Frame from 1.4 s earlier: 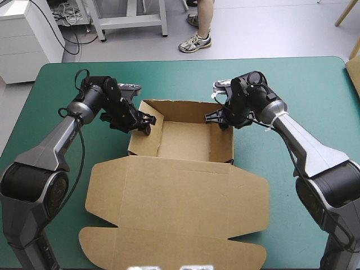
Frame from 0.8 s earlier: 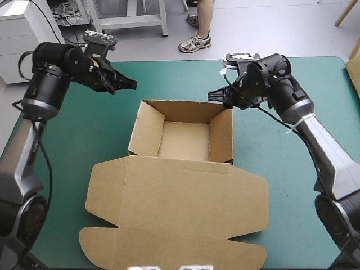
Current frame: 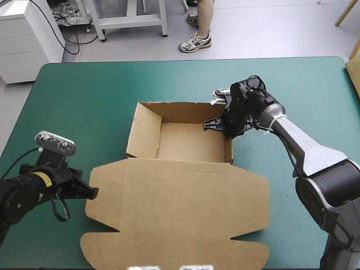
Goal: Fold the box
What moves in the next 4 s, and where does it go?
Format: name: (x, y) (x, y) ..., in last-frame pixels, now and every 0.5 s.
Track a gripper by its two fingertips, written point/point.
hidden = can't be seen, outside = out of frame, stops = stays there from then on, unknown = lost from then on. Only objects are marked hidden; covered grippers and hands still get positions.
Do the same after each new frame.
brown cardboard box with open lid: (177, 191) (232, 180) (286, 169) (309, 166) (311, 167) stops
left gripper: (92, 196)/(89, 195) (91, 219)/(87, 218) (90, 243)/(86, 241) (90, 253)/(85, 250) (90, 254)/(85, 250) (90, 254)/(85, 251) (90, 254)/(85, 251) (89, 253)/(85, 250) (86, 249)/(82, 247)
right gripper: (227, 140)/(231, 139) outside outside outside outside outside (321, 165)/(332, 170) (310, 211)/(322, 215) (303, 236)/(314, 239)

